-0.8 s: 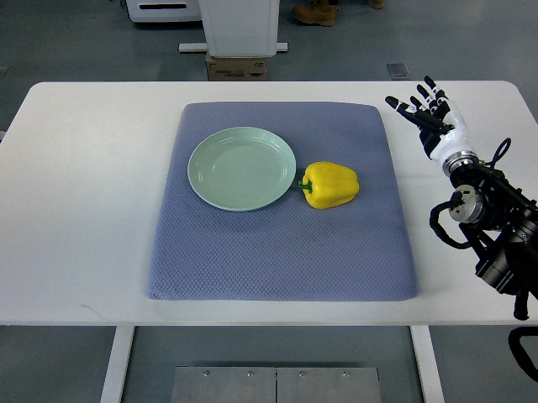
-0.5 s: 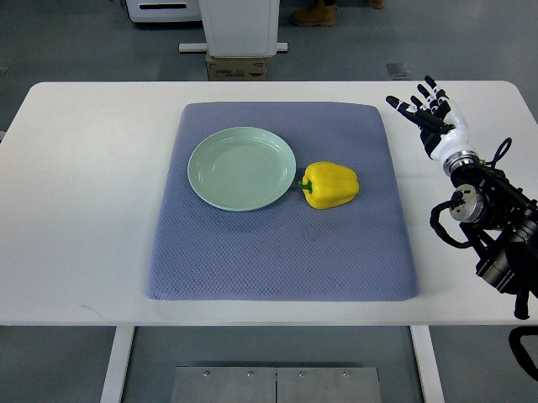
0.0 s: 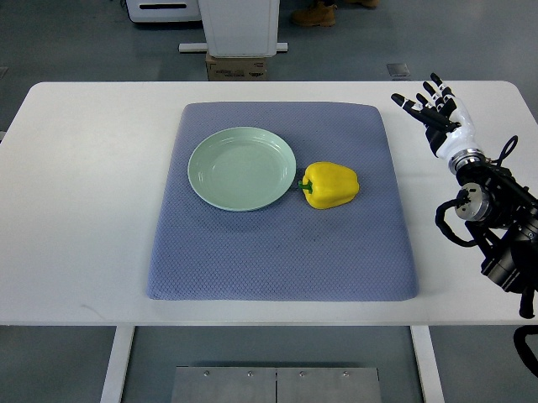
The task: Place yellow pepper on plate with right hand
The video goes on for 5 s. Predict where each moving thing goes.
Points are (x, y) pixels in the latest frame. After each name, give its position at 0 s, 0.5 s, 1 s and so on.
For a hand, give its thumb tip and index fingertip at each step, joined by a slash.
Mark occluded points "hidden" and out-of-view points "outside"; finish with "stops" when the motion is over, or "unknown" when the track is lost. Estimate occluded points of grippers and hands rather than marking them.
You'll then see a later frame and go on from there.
white and black robot hand: (393, 96)/(432, 74) (390, 97)/(429, 75) (389, 96)/(426, 68) (389, 93)/(423, 60) (388, 91)/(420, 52) (353, 116)/(365, 51) (335, 150)/(327, 78) (325, 187)/(300, 116) (323, 202)/(293, 137) (328, 204)/(299, 149) (331, 206)/(303, 159)

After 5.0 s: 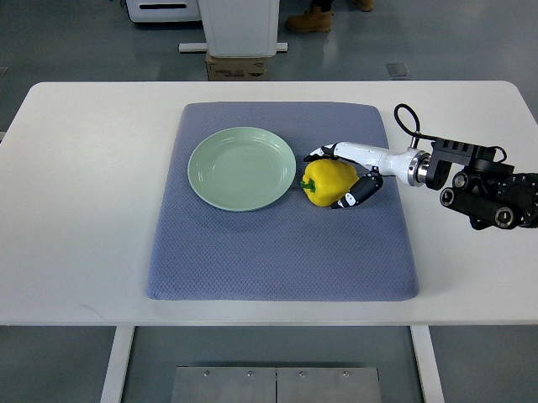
yellow bell pepper: (330, 183) (300, 161) (269, 139) (249, 131) (246, 151) (247, 171) (251, 176) (255, 181) stops
white and black robot hand: (332, 207)/(304, 160) (301, 185)/(274, 138) (270, 163)/(244, 116) (250, 155)/(223, 109) (247, 173)/(220, 130) (247, 189)/(221, 142) (248, 183)/(222, 125) (249, 178)/(223, 107) (252, 148)/(246, 74) (286, 110)/(308, 49) (343, 85)/(382, 47)

